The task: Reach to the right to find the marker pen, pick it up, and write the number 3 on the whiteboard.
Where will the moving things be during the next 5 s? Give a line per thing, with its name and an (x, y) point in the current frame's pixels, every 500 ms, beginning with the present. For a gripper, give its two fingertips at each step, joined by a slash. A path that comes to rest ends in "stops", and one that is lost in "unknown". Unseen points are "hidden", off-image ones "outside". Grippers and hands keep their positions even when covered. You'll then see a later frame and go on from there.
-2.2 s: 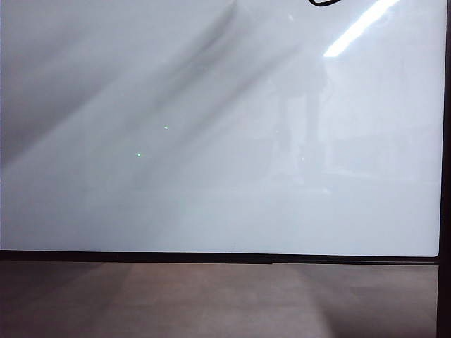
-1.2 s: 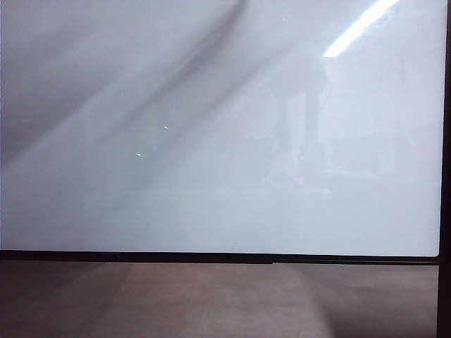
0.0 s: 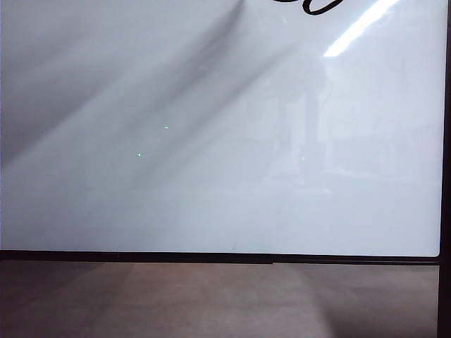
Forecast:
marker pen: hidden hidden hidden (261, 1) (262, 0) (264, 0) hidden (278, 3) (276, 10) (271, 7) (266, 10)
black robot gripper: outside outside outside (279, 4)/(273, 0) (280, 4)/(274, 0) (280, 4)/(275, 0) outside (288, 6)/(282, 1) (286, 13)/(281, 7) (288, 7)/(281, 3) (284, 9)/(276, 3)

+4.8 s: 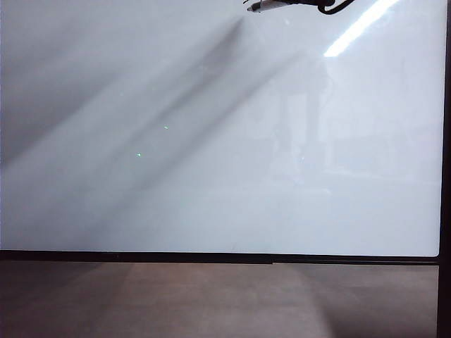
marker pen: (268, 4) (265, 11) (265, 14) (272, 11) (277, 10) (277, 11) (277, 17) (276, 24) (275, 28) (268, 9) (265, 20)
black robot gripper: (289, 3)/(282, 0) (282, 12)/(274, 6) (279, 17)/(272, 10) (285, 14)/(278, 7) (288, 13)/(282, 6) (290, 14)/(283, 7) (291, 20)/(282, 13) (292, 28)/(281, 21) (292, 31)/(282, 24) (288, 11)/(278, 4) (284, 22)/(274, 15)

